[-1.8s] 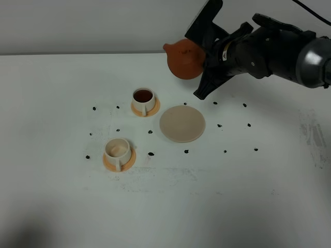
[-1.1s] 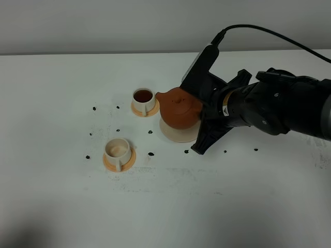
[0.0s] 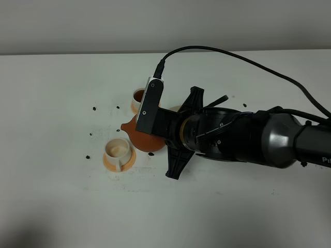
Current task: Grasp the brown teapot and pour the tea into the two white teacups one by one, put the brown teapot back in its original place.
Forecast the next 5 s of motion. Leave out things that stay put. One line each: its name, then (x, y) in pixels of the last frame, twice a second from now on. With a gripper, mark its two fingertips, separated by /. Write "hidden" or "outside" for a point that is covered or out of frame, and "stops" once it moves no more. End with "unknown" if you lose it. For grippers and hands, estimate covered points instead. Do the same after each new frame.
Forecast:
brown teapot: (147, 132) (153, 137) (149, 138) (148, 136) (147, 134) (147, 132) (146, 130) (145, 128) (144, 127) (143, 125) (141, 127)
black robot gripper: (167, 142)/(170, 135) (173, 144)/(174, 138) (169, 143)/(170, 137) (168, 139)/(168, 133) (167, 137)/(167, 131) (167, 135)/(165, 128) (167, 133)/(165, 127) (165, 130)/(163, 124) (164, 129)/(163, 123) (163, 128)/(162, 121) (161, 130)/(160, 123)

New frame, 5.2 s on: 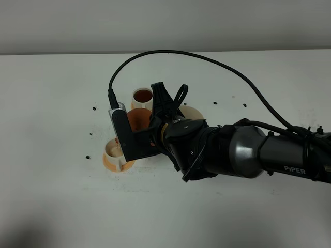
brown teapot: (141, 128) (142, 124) (142, 124) (142, 122) (139, 122) (141, 118) (140, 119) (136, 121) (134, 120) (133, 118) (132, 117)
black robot gripper: (161, 131)/(159, 125) (162, 127)/(160, 121) (162, 126)/(160, 121) (162, 124)/(159, 119) (159, 123)/(156, 118) (161, 120)/(157, 115) (159, 121)/(156, 116) (155, 123)/(152, 118) (154, 122)/(151, 117) (153, 120)/(149, 116) (152, 120)/(148, 115)

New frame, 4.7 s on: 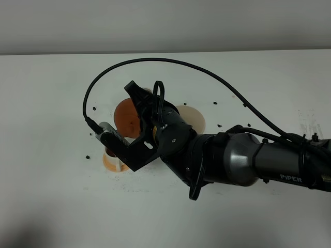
brown teapot: (133, 118) (132, 117) (131, 117) (135, 118) (143, 119) (154, 145) (164, 170) (172, 149) (182, 115) (183, 113) (183, 116)
black robot gripper: (153, 120)/(148, 115) (152, 119)/(147, 115) (152, 119)/(147, 115) (156, 122)/(153, 117) (165, 128)/(165, 121) (175, 158)/(178, 152) (181, 187)/(186, 182) (187, 167)/(192, 162) (194, 133)/(200, 129) (193, 130)/(199, 127) (192, 133)/(198, 130)

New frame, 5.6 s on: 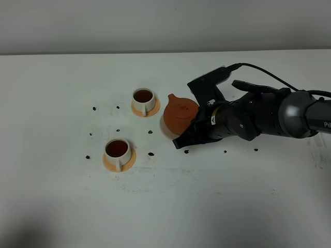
black robot gripper: (192, 134)/(198, 130) (190, 129)/(199, 123) (190, 121)/(199, 114) (191, 115)/(200, 107) (195, 112)/(205, 103) (254, 112)/(266, 103) outside outside outside outside outside

